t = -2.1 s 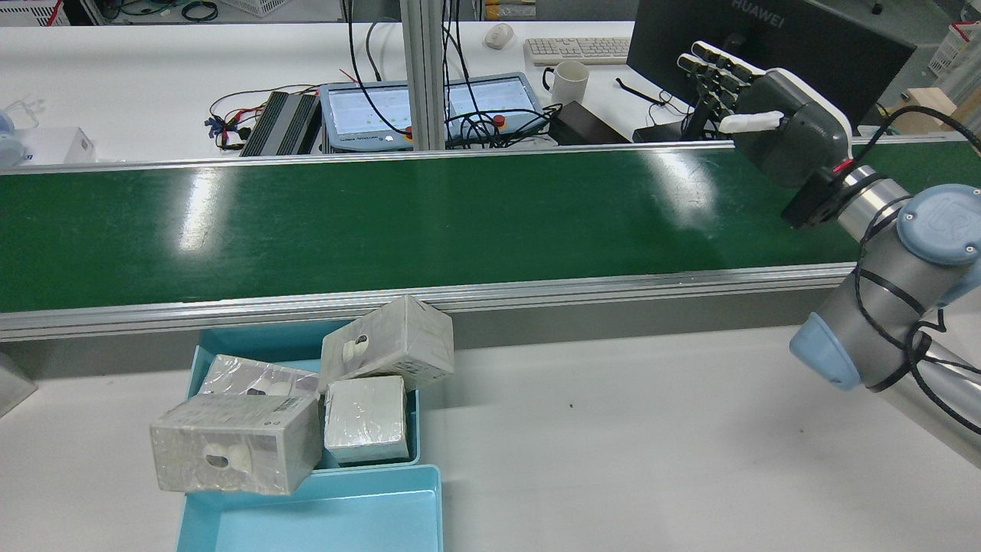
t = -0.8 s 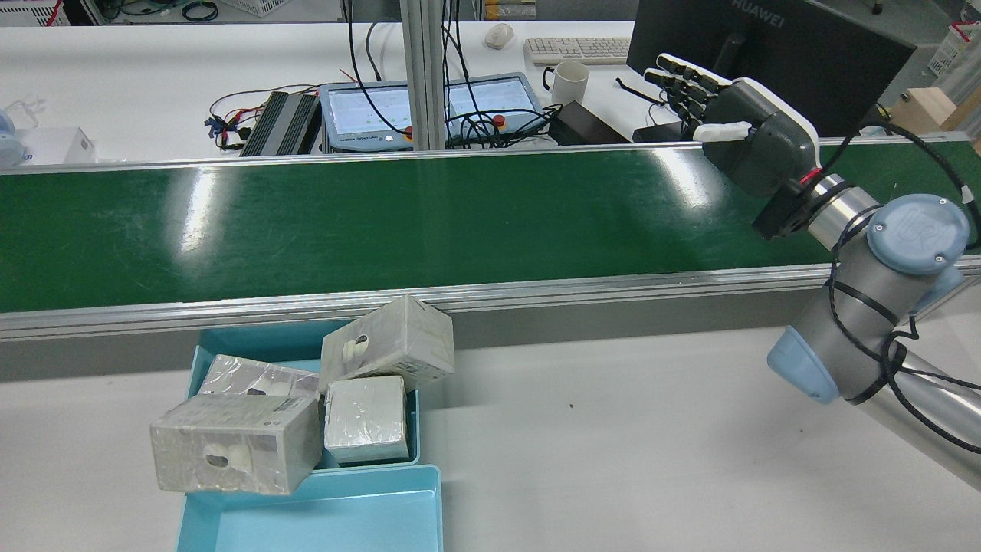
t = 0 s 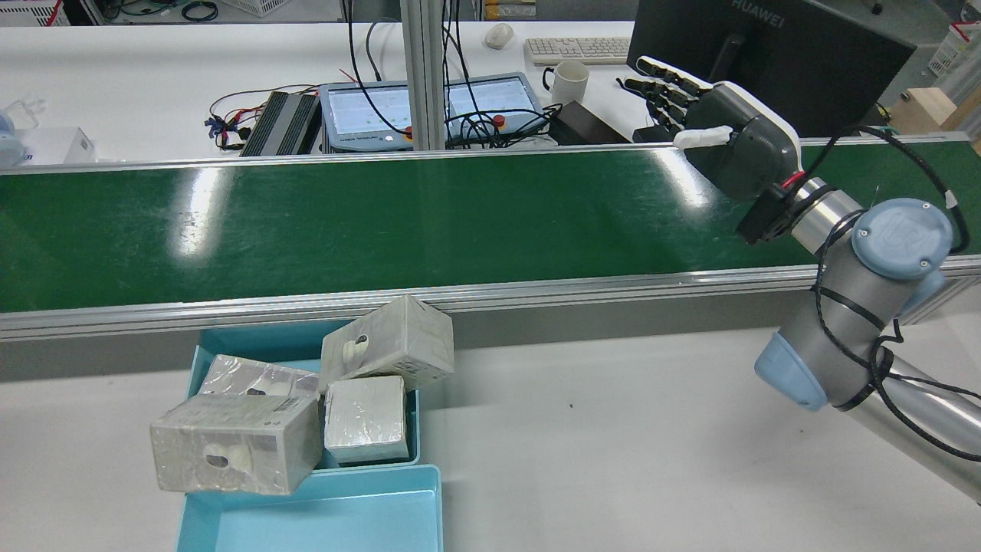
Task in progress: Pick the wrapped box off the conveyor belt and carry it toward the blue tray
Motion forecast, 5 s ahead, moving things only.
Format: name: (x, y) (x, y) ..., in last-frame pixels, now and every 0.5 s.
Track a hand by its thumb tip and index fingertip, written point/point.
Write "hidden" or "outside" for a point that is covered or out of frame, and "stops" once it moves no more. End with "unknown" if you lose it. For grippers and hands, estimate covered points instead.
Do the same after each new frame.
plastic-wrapped white box: hidden (3, 210) (9, 203) (20, 192) (33, 187) (64, 184) (85, 182) (111, 180) (148, 179) (180, 177) (207, 176)
five-fingered robot hand: (676, 140)/(639, 63) (650, 140)/(619, 60) (615, 136)/(604, 54) (592, 151)/(578, 70) (577, 159)/(560, 75) (574, 157)/(554, 72) (576, 158)/(556, 73) (580, 147)/(560, 62) (584, 142)/(568, 60) (582, 147)/(570, 68) (576, 146)/(564, 69)

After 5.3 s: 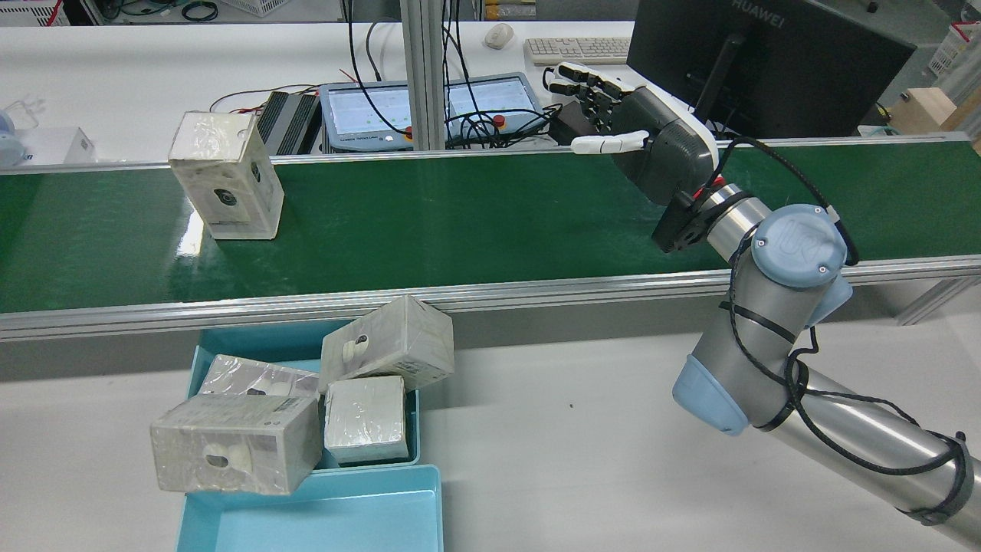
plastic-wrapped white box: (225, 175) (255, 174) (285, 173) (318, 173) (349, 171) (373, 170) (407, 168) (431, 167) (465, 166) (482, 165) (496, 161)
five-fingered robot hand: (572, 146)/(559, 69) (550, 157)/(544, 77) (529, 168)/(529, 84) (531, 171)/(536, 82) (537, 171)/(545, 79) (533, 171)/(539, 85) (524, 180)/(530, 97) (523, 183)/(530, 100) (523, 186)/(530, 103) (521, 191)/(528, 111) (508, 190)/(523, 116)

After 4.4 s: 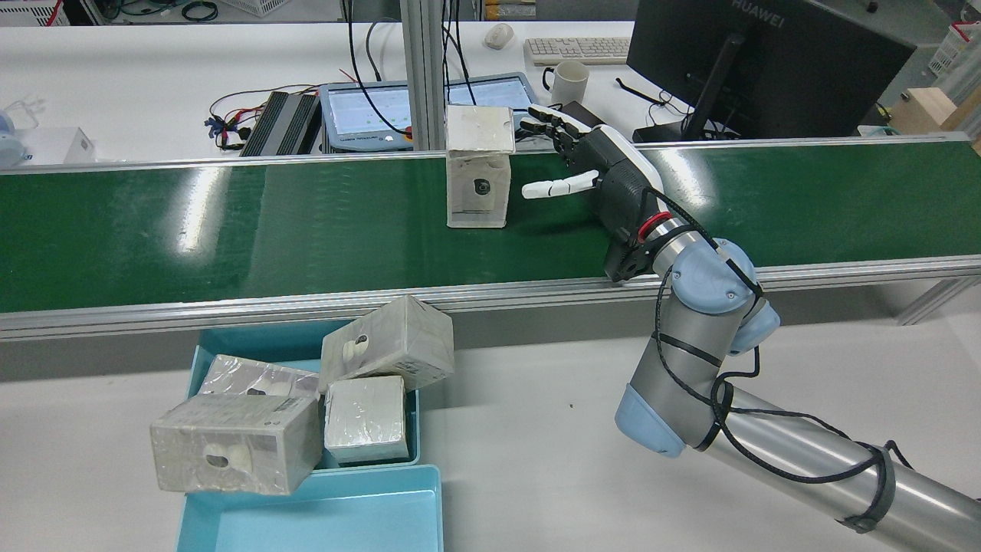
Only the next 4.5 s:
plastic-wrapped white box: (480, 166) (494, 161) (509, 157) (475, 181) (423, 221) (359, 294) (320, 336) (293, 341) (269, 354) (245, 367)
five-fingered robot hand: (523, 192)/(529, 110) (510, 190)/(523, 115) (496, 189)/(518, 120) (459, 209)/(483, 141) (409, 244)/(433, 175) (348, 327)/(364, 242) (333, 390)/(331, 270) (372, 378)/(357, 236) (449, 305)/(433, 179) (526, 231)/(509, 123)

